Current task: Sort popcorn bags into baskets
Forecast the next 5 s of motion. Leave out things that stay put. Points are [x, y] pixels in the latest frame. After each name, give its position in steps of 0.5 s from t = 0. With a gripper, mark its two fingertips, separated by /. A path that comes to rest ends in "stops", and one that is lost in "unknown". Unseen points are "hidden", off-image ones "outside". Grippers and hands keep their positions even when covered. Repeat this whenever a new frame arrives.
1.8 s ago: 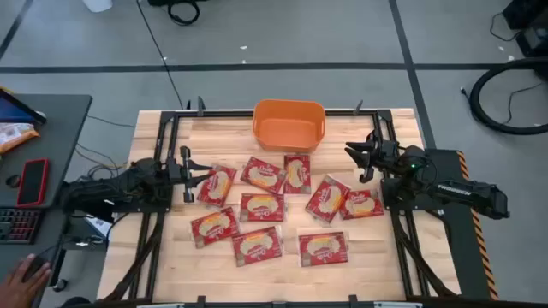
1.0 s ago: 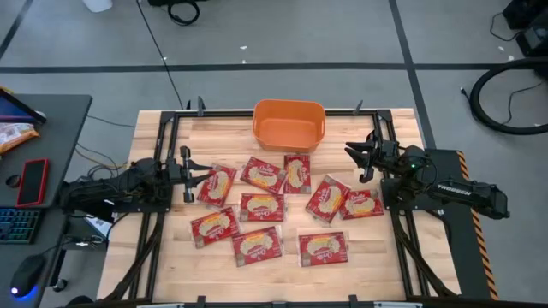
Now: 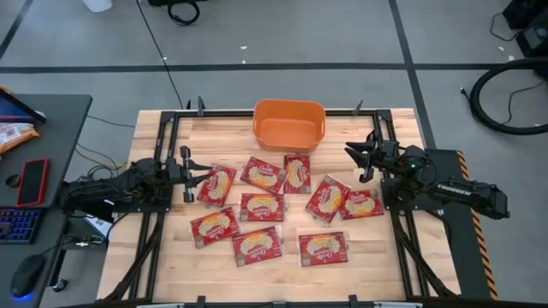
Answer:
red popcorn bag: [263, 175] [263, 175] [263, 175] [263, 175] [263, 175] [263, 175] [263, 175] [264, 174] [265, 172] [265, 170] [287, 144]
robot's left gripper: [213, 168]/[214, 174] [213, 169]/[212, 173] [222, 171]/[222, 175] [232, 172]/[234, 180] [243, 170]/[245, 179] [255, 172]/[254, 184] [262, 175]/[259, 186] [258, 174]/[253, 184] [250, 174]/[248, 177] [252, 171]/[252, 171] [277, 146]/[277, 146]

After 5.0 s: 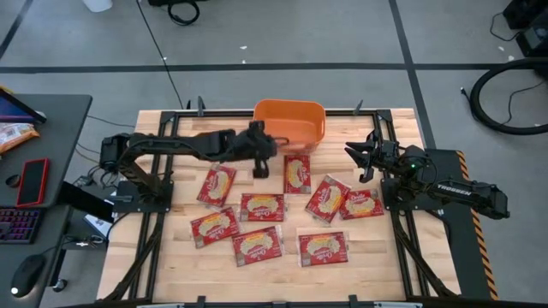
red popcorn bag: [217, 185] [217, 185] [217, 185] [217, 185] [216, 185] [213, 185] [227, 172] [253, 153] [278, 134] [287, 130] [287, 132]
robot's left gripper: [277, 146]/[277, 146] [277, 120]/[277, 121] [285, 145]/[285, 153] [240, 179]/[243, 186] [222, 184]/[230, 193] [217, 188]/[222, 193] [227, 184]/[228, 186] [257, 165]/[257, 167] [282, 140]/[282, 142] [280, 123]/[281, 129] [273, 178]/[271, 188]

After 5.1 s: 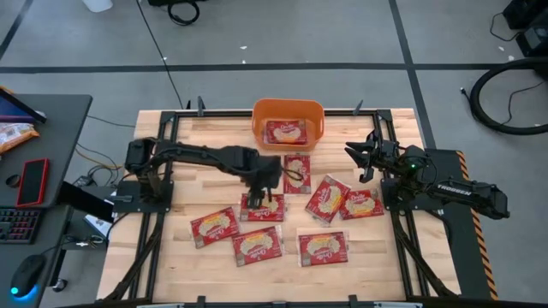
red popcorn bag: [215, 227] [215, 227] [215, 227] [215, 227] [214, 226] [214, 226] [213, 222] [249, 175] [283, 133] stops
robot's left gripper: [265, 185]/[264, 195] [240, 213]/[242, 223] [224, 241]/[230, 250] [211, 237]/[217, 245] [216, 237]/[219, 247] [215, 232]/[219, 240] [212, 230]/[213, 231] [248, 179]/[248, 179] [281, 133]/[281, 133] [279, 123]/[279, 124] [294, 154]/[293, 162]

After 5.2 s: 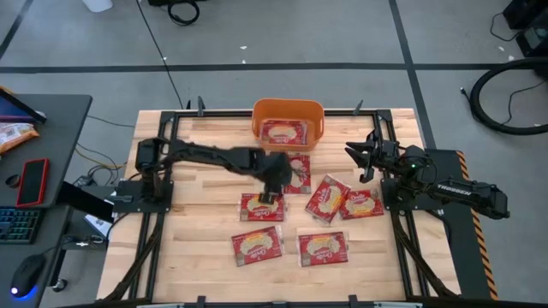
red popcorn bag: [262, 207] [262, 207] [262, 206] [263, 204] [261, 201] [261, 180] [269, 156] [277, 132] [280, 122] stops
robot's left gripper: [284, 179]/[283, 187] [269, 208]/[267, 220] [265, 209]/[264, 222] [263, 211]/[262, 223] [259, 212]/[259, 213] [263, 185]/[263, 185] [285, 142]/[285, 142] [286, 123]/[287, 126] [288, 179]/[287, 187] [269, 224]/[267, 232] [259, 238]/[256, 245]

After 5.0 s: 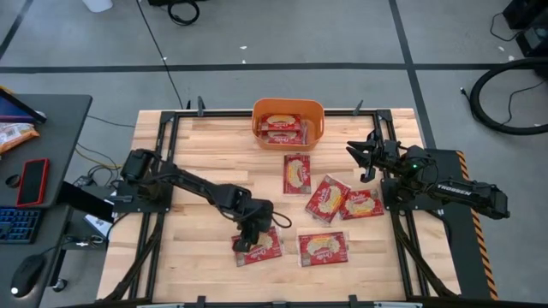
red popcorn bag: [258, 246] [254, 225] [249, 199] [250, 197] [250, 196] [251, 194] [273, 157] [281, 117] [280, 117] [278, 127] [278, 127]
robot's left gripper: [259, 238]/[256, 245] [254, 213]/[254, 220] [258, 192]/[259, 199] [256, 198]/[260, 211] [253, 202]/[254, 211] [251, 205]/[251, 206] [275, 167]/[275, 168] [282, 120]/[282, 122] [286, 118]/[286, 125] [300, 166]/[299, 173] [303, 174]/[304, 181]

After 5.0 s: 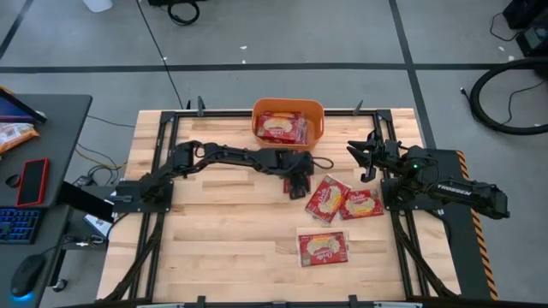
red popcorn bag: [297, 174] [297, 174] [293, 176] [291, 177] [291, 175] [291, 174] [289, 171] [289, 173] [291, 148] [288, 136] [285, 130]
robot's left gripper: [303, 174]/[304, 181] [291, 174]/[293, 182] [288, 179]/[286, 184] [287, 171]/[282, 174] [304, 177]/[304, 184] [301, 176]/[302, 188] [293, 178]/[293, 184] [290, 179]/[290, 179] [294, 157]/[294, 157] [289, 125]/[289, 125] [295, 127]/[295, 133]

